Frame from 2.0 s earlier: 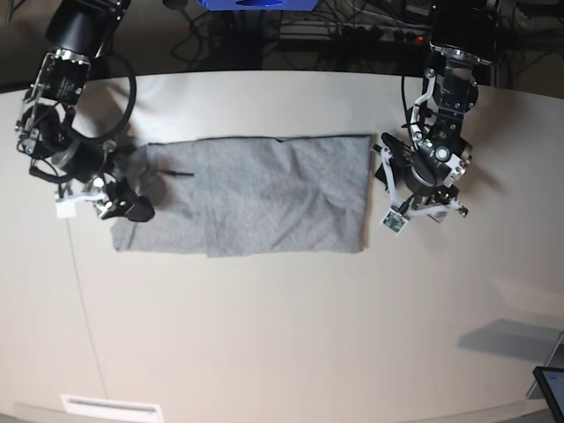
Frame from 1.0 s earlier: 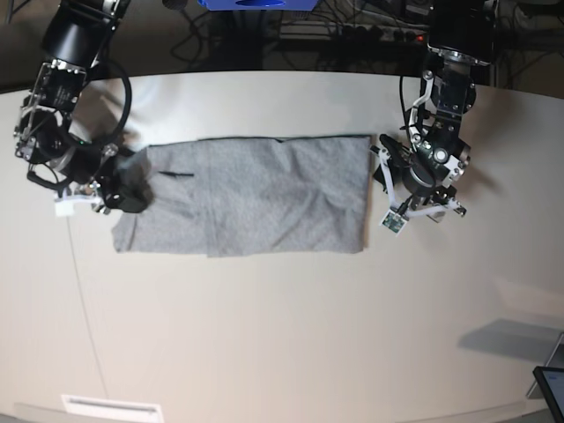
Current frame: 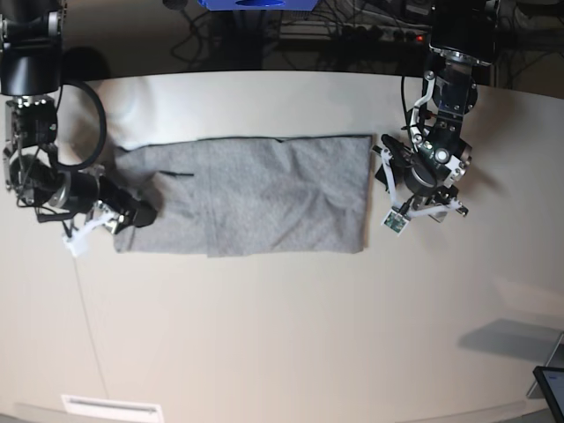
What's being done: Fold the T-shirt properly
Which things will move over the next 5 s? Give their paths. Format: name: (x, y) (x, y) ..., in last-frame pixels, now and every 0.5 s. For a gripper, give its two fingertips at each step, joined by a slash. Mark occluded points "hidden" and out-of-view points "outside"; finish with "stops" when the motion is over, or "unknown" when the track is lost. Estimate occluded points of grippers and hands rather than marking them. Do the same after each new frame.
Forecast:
grey T-shirt with black lettering: (244, 196) (244, 196) (244, 196) (244, 194) (244, 192) (248, 188) (254, 187) (267, 189) (275, 191) (287, 193) (289, 193)
robot's left gripper: (418, 200)/(393, 182) (417, 201)/(392, 183) (403, 206)/(378, 187) (406, 204)/(383, 184) (399, 206)/(376, 187) (374, 209)/(352, 187) (372, 208)/(350, 186) (357, 207)/(336, 184) (357, 206)/(336, 182) (357, 207)/(337, 184) (395, 222)/(373, 199)
robot's right gripper: (150, 207)/(133, 193) (170, 210)/(150, 198) (172, 199)/(154, 189) (163, 181)/(161, 180) (160, 183)/(158, 182) (173, 180)/(171, 179) (193, 194)/(190, 193) (230, 195)/(228, 194) (242, 212)/(240, 211) (275, 210)/(273, 209) (274, 212)/(272, 211)

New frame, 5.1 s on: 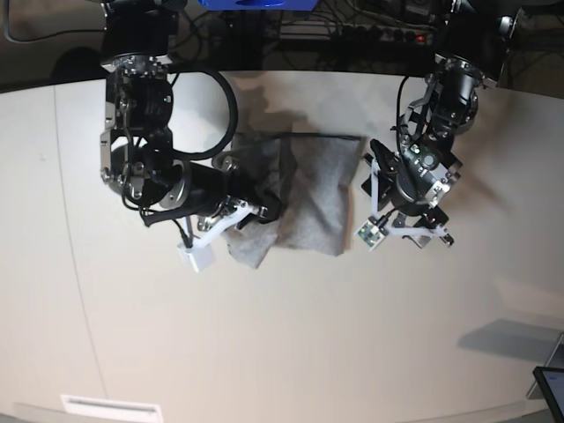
grey T-shirt with black lettering: (290, 193) (297, 193) (299, 193) (302, 192) (305, 192) (308, 191) stops
robot's left gripper: (406, 224)/(384, 201) (405, 201)/(385, 178) (378, 197)/(359, 173) (379, 198)/(360, 173) (395, 196)/(376, 171) (412, 193)/(395, 168) (425, 187)/(408, 161) (424, 186)/(407, 161) (424, 186)/(407, 161) (422, 185)/(405, 160) (427, 180)/(410, 155)
robot's right gripper: (274, 212)/(272, 211) (286, 207)/(284, 206) (300, 205)/(298, 204) (320, 196)/(318, 194) (331, 193)/(328, 193) (332, 206)/(329, 205) (333, 193)/(330, 193) (330, 194)/(327, 194) (325, 204)/(322, 205) (335, 198)/(333, 199) (369, 203)/(335, 216)

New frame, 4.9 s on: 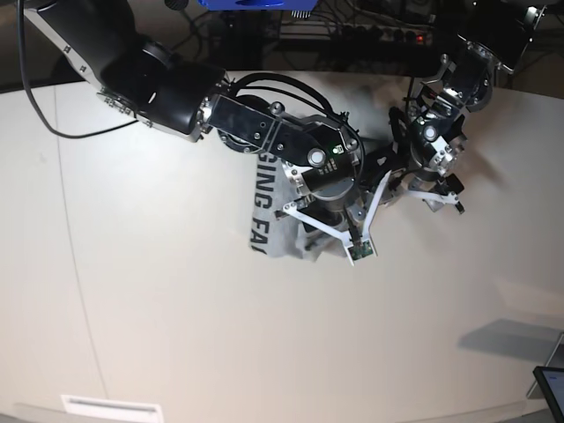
robot's left gripper: (425, 181)/(408, 157) (432, 176)/(414, 152) (470, 142)/(467, 140) (451, 118)/(448, 116) (403, 164)/(400, 162) (362, 223)/(359, 221) (377, 197)/(374, 195) (384, 187)/(381, 185) (402, 203)/(399, 201) (398, 205)/(395, 203) (384, 152)/(381, 150)
robot's right gripper: (366, 204)/(336, 215) (403, 202)/(367, 216) (306, 239)/(306, 239) (294, 224)/(294, 224) (278, 243)/(278, 243) (271, 243)/(271, 242) (259, 243)/(258, 243) (251, 234)/(250, 234) (280, 237)/(279, 237) (268, 195)/(268, 195) (274, 247)/(274, 247)

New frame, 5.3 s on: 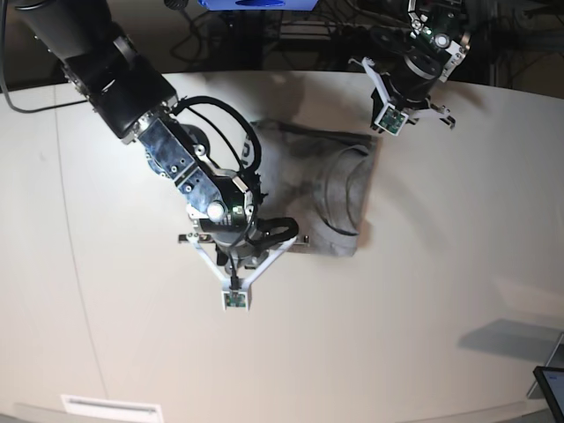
grey T-shirt with black lettering: (302, 188) (302, 188) (302, 188) (302, 188) (303, 189) (300, 196) (298, 208) (293, 215) (292, 218) (287, 221) (285, 220)
robot's left gripper: (379, 124)/(376, 122) (361, 115)/(358, 114) (364, 122)/(362, 120) (363, 133)/(360, 131) (362, 133)/(359, 131) (365, 159)/(362, 157) (380, 199)/(377, 198) (366, 227)/(363, 226) (366, 242)/(363, 240) (338, 258)/(336, 256) (336, 278)/(334, 277)
robot's right gripper: (253, 262)/(253, 262) (221, 277)/(221, 277) (211, 264)/(211, 264) (212, 271)/(211, 271) (238, 265)/(238, 265) (237, 260)/(237, 260) (195, 263)/(195, 263) (194, 255)/(193, 255) (210, 223)/(210, 223) (212, 206)/(212, 206) (219, 187)/(219, 187)

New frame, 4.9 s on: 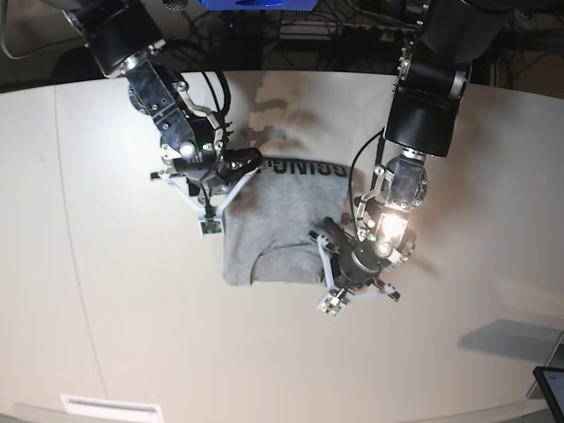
grey T-shirt with black lettering: (285, 220) (285, 219) (285, 219) (285, 219) (285, 219) (261, 223) (245, 225) stops
robot's left gripper: (335, 278)/(333, 276) (387, 297)/(384, 295) (422, 190)/(419, 189) (398, 214)/(395, 213) (351, 209)/(349, 208) (315, 212)/(312, 210) (321, 221)/(318, 219) (368, 222)/(366, 221) (377, 201)/(374, 199) (376, 201)/(373, 200) (360, 202)/(357, 200)
robot's right gripper: (219, 187)/(219, 187) (203, 204)/(203, 204) (193, 231)/(193, 231) (200, 211)/(199, 211) (192, 210)/(191, 210) (189, 210)/(188, 210) (188, 213)/(187, 213) (231, 225)/(231, 225) (221, 212)/(221, 212) (241, 248)/(240, 248) (231, 232)/(231, 232)

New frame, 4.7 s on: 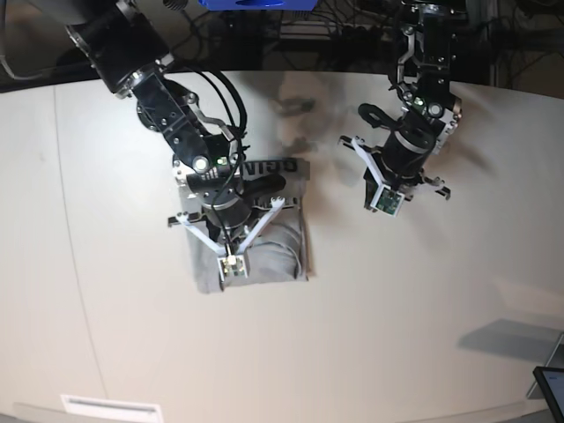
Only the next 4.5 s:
robot's left gripper: (372, 202)/(369, 200) (346, 211)/(343, 210) (336, 235)/(332, 233) (368, 181)/(364, 180) (357, 93)/(354, 92) (357, 33)/(354, 31) outside (327, 21)/(325, 21) (318, 23)/(316, 23) (313, 16)/(312, 16)
robot's right gripper: (245, 244)/(245, 244) (233, 233)/(233, 233) (212, 238)/(211, 238) (164, 217)/(164, 217) (145, 132)/(145, 132) (148, 66)/(148, 66) (170, 20)/(169, 20) (148, 35)/(148, 35) (161, 36)/(161, 36) (160, 25)/(160, 25)

